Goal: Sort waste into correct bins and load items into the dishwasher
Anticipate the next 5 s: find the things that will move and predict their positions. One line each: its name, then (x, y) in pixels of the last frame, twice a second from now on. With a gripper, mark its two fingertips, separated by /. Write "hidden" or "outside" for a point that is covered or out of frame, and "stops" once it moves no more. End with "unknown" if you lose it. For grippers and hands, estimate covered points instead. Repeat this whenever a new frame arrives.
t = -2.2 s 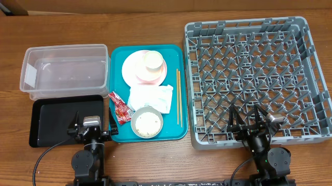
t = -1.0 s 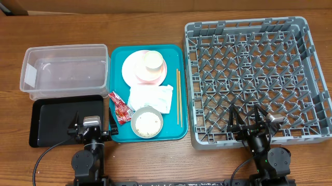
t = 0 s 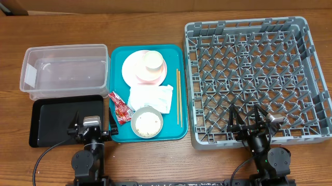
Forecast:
robot's left gripper: (79, 111)/(108, 109) (79, 111)/(108, 109) (79, 111)/(108, 109) (79, 111)/(108, 109) (79, 111)/(108, 109) (79, 111)/(108, 109) (88, 107)/(117, 108) (93, 100)/(123, 107) (119, 84)/(137, 82) (129, 96)/(145, 94) (130, 97)/(149, 96)

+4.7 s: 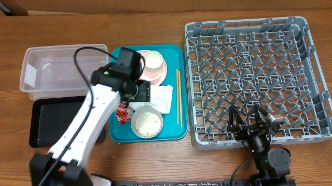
white paper napkin: (150, 98) (150, 98) (150, 98) (150, 99) (133, 88) (103, 69) (81, 63) (78, 68) (78, 71) stops
robot's left gripper: (129, 95)/(147, 94) (131, 97)/(149, 96) (131, 98)/(149, 98) (141, 97)/(143, 97) (139, 89)/(139, 89) (92, 61)/(92, 61) (63, 63)/(63, 63) (57, 70)/(78, 62) (92, 76)/(108, 68) (127, 100)/(127, 100) (125, 115)/(125, 115)

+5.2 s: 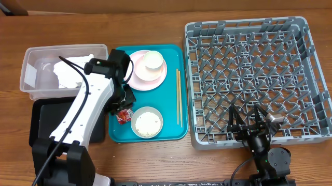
red wrapper: (121, 108) (121, 108) (121, 108) (121, 108) (121, 109) (121, 109) (122, 107) (120, 93) (101, 73) (67, 76) (62, 82)
robot's left gripper: (119, 112)/(127, 108) (119, 113)/(129, 107) (117, 114)/(128, 107) (117, 114)/(131, 106) (119, 117)/(132, 109) (124, 115)/(131, 110) (128, 112)/(128, 112) (129, 93)/(129, 93) (105, 66)/(105, 66) (72, 69)/(72, 69) (63, 81)/(66, 73)

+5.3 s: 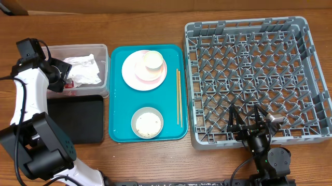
grey bowl: (147, 123) (147, 123) (147, 123) (147, 123) (147, 123) (147, 123) (146, 121) (142, 115) (138, 109) stops
white rice: (148, 125) (148, 125) (148, 125) (148, 125) (148, 125) (148, 125) (147, 123) (143, 117) (140, 111) stops
robot's left gripper: (65, 82)/(70, 69) (90, 76)/(96, 65) (125, 97)/(137, 91) (150, 117)/(151, 117) (149, 119)/(149, 119) (146, 115)/(146, 115) (143, 116)/(144, 116) (136, 105)/(138, 105) (132, 95)/(132, 95) (136, 96)/(137, 95) (147, 113)/(153, 113)

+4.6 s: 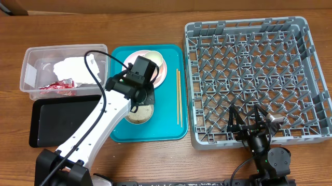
grey bowl: (138, 108) (138, 108) (138, 108) (138, 108) (137, 110) (135, 111) (131, 107) (110, 102) (86, 106) (71, 111) (71, 104)
white rice: (139, 111) (139, 111) (139, 111) (139, 111) (138, 112) (136, 113) (132, 109) (110, 104) (84, 107) (70, 116) (71, 127)
robot's left gripper: (140, 98)/(144, 97) (148, 115)/(154, 114) (149, 110)/(154, 110) (149, 112)/(154, 111) (150, 113)/(152, 113) (149, 113)/(149, 113) (151, 108)/(151, 108) (126, 98)/(126, 98) (96, 96)/(96, 96) (72, 102)/(72, 102) (70, 98)/(70, 98)

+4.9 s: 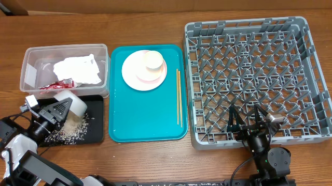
grey bowl: (71, 104) (73, 102) (75, 102) (75, 102) (82, 102) (100, 97) (120, 101) (133, 108) stops
robot's left gripper: (71, 99)/(71, 99) (70, 97)/(70, 97) (73, 99)/(73, 99) (72, 98)/(72, 98) (83, 97)/(83, 97) (103, 89)/(103, 89) (131, 96)/(131, 96) (151, 106)/(151, 106) (149, 108)/(150, 108) (142, 106)/(151, 106) (133, 74)/(150, 71)

